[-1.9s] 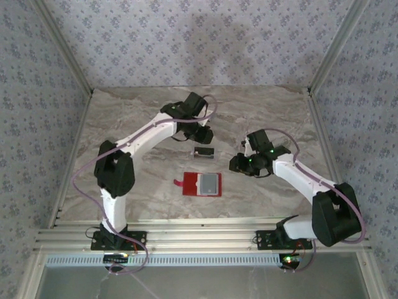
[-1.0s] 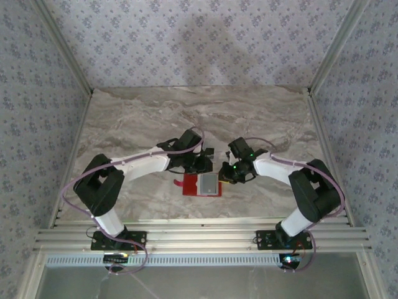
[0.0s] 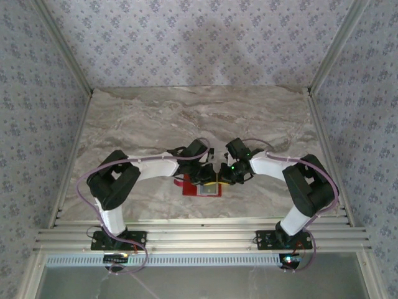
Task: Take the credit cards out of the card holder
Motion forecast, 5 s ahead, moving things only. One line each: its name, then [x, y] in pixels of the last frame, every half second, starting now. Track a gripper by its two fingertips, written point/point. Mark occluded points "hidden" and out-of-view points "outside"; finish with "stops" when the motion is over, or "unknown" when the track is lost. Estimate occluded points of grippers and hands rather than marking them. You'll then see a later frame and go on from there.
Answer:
robot's left gripper: [214, 182]/[215, 182] [212, 184]/[215, 184] [203, 184]/[210, 185] [191, 181]/[199, 183] [181, 184]/[188, 186] [179, 180]/[186, 180] [193, 180]/[198, 180] [194, 182]/[197, 182] stops
robot's right gripper: [219, 182]/[220, 182] [220, 182]/[220, 182] [220, 181]/[221, 182] [220, 181]/[221, 182] [219, 181]/[221, 182] [215, 178]/[222, 179] [209, 183]/[215, 184] [207, 183]/[212, 184] [210, 183]/[215, 184] [211, 182]/[216, 183] [212, 180]/[218, 181]

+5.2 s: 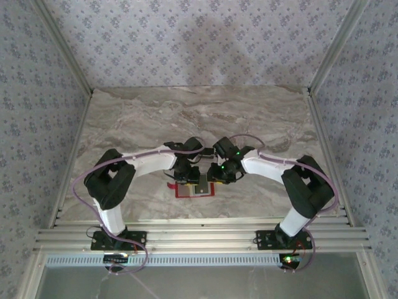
black credit card: [201, 184] [200, 184] [199, 184] [198, 184] [197, 184] [195, 183] [191, 183] [193, 171] [199, 155] [203, 147] [203, 150]
robot's left gripper: [192, 184]/[196, 184] [191, 184]/[195, 184] [186, 184]/[190, 184] [189, 182]/[194, 181] [192, 184]/[197, 183] [194, 181]/[194, 181] [188, 179]/[188, 179] [185, 165]/[186, 166] [196, 147]/[196, 147] [203, 142]/[203, 143] [204, 148]/[204, 148]
robot's right gripper: [210, 180]/[216, 182] [208, 182]/[213, 183] [209, 182]/[215, 182] [208, 180]/[214, 180] [207, 183]/[213, 183] [207, 183]/[213, 183] [207, 183]/[213, 183] [211, 174]/[217, 175] [230, 165]/[236, 166] [237, 169]/[243, 170] [239, 170]/[244, 172]

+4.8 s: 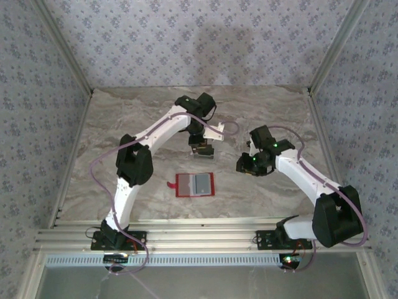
robot's left gripper: [202, 146]/[202, 146] [206, 150]/[206, 151] [211, 146]/[211, 146] [209, 147]/[209, 150] [210, 139]/[211, 144] [200, 139]/[205, 142] [193, 158]/[197, 157] [197, 167]/[199, 166] [204, 175]/[205, 175] [206, 183]/[207, 183] [203, 185]/[206, 184]
robot's right gripper: [239, 170]/[244, 172] [239, 171]/[244, 173] [238, 171]/[243, 173] [237, 171]/[243, 172] [236, 170]/[241, 172] [227, 172]/[233, 173] [214, 177]/[217, 178] [211, 179]/[212, 180] stops

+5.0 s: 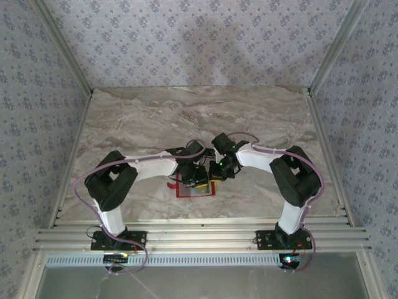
robot's left gripper: [203, 185]/[205, 184] [191, 184]/[199, 184] [181, 181]/[189, 182] [177, 178]/[183, 178] [191, 179]/[196, 177] [194, 182]/[198, 181] [191, 183]/[195, 182] [192, 181]/[196, 181] [192, 183]/[197, 182] [191, 183]/[197, 183] [186, 183]/[191, 184]

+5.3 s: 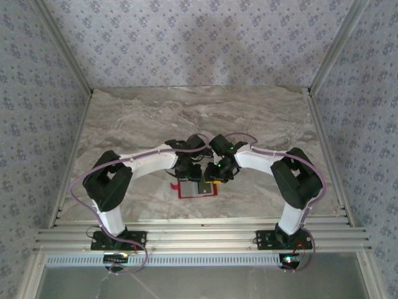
black credit card: [204, 184] [205, 184] [205, 184] [204, 184] [201, 184] [201, 184] [202, 184] [197, 183] [189, 180] [191, 168] [197, 153]
robot's left gripper: [191, 180]/[196, 180] [195, 182]/[198, 182] [195, 183]/[199, 183] [194, 183]/[197, 183] [191, 182]/[195, 182] [194, 183]/[199, 181] [197, 182]/[199, 181] [193, 182]/[194, 181] [186, 179]/[186, 179] [188, 175]/[189, 175] [198, 155]/[198, 155]
robot's right gripper: [208, 181]/[214, 182] [210, 181]/[214, 182] [210, 181]/[214, 182] [210, 181]/[215, 182] [211, 181]/[215, 182] [211, 181]/[215, 182] [211, 182]/[215, 182] [211, 181]/[215, 182] [212, 181]/[215, 182] [221, 173]/[225, 174] [237, 168]/[241, 169]

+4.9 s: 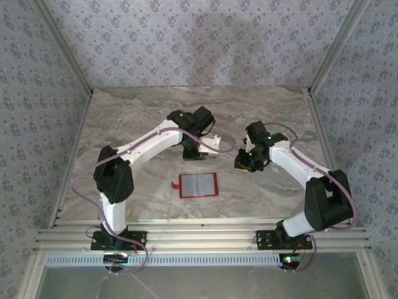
black credit card: [195, 156] [202, 150] [206, 150] stops
robot's left gripper: [196, 156]/[196, 156] [206, 147]/[206, 147] [209, 145]/[209, 146] [208, 147]/[208, 150] [211, 135]/[211, 140] [197, 130]/[202, 134] [191, 145]/[198, 146] [189, 152]/[196, 151] [196, 174]/[199, 173] [200, 176]/[202, 176] [208, 185]/[209, 185]
robot's right gripper: [237, 168]/[241, 169] [245, 170]/[249, 171] [246, 171]/[250, 172] [246, 171]/[250, 173] [241, 170]/[245, 171] [223, 173]/[227, 174] [212, 178]/[216, 179] [209, 182]/[213, 183] [211, 178]/[214, 179] [213, 181]/[213, 182] [213, 181]/[213, 181]

